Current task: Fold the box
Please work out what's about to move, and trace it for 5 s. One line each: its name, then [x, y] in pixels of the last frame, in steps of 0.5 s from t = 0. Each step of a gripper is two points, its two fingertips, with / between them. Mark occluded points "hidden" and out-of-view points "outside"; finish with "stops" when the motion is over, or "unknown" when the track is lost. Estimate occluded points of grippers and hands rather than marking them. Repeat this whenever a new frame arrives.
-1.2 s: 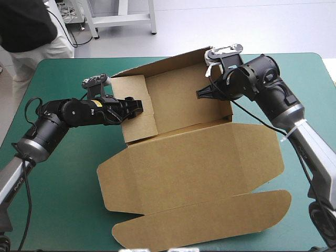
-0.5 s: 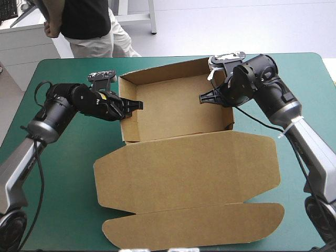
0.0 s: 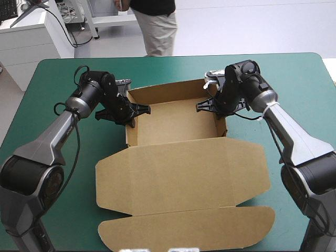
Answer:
brown cardboard box: [182, 167] [182, 170] [182, 172] [182, 172] [182, 172] [182, 172] [182, 172] [185, 169] [229, 154] [294, 134] [299, 144]
left gripper: [130, 126]/[133, 126] [131, 130]/[136, 130] [127, 130]/[147, 131] [123, 95]/[144, 93] [103, 126]/[118, 136] [81, 174]/[88, 200] [75, 195]/[81, 227] [74, 198]/[80, 231] stops
right gripper: [218, 118]/[222, 118] [217, 124]/[222, 123] [203, 125]/[231, 122] [206, 106]/[236, 102] [206, 112]/[236, 108] [204, 122]/[233, 118] [208, 128]/[226, 125] [215, 125]/[221, 123] [263, 115]/[266, 115] [335, 104]/[335, 105] [335, 109]/[335, 118]

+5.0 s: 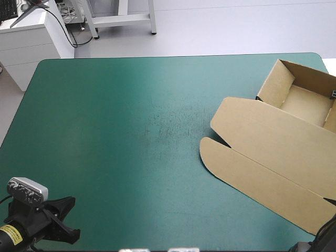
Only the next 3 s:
left gripper: [74, 198]/[80, 231] [73, 198]/[79, 232] [73, 197]/[78, 233] [72, 197]/[77, 234] [73, 198]/[79, 238] [75, 199]/[81, 243] [75, 198]/[82, 243]
right gripper: [335, 109]/[335, 118] [308, 116]/[307, 129] [281, 123]/[278, 141] [253, 130]/[249, 153] [262, 157]/[255, 191] [272, 183]/[260, 229] [276, 188]/[263, 232]

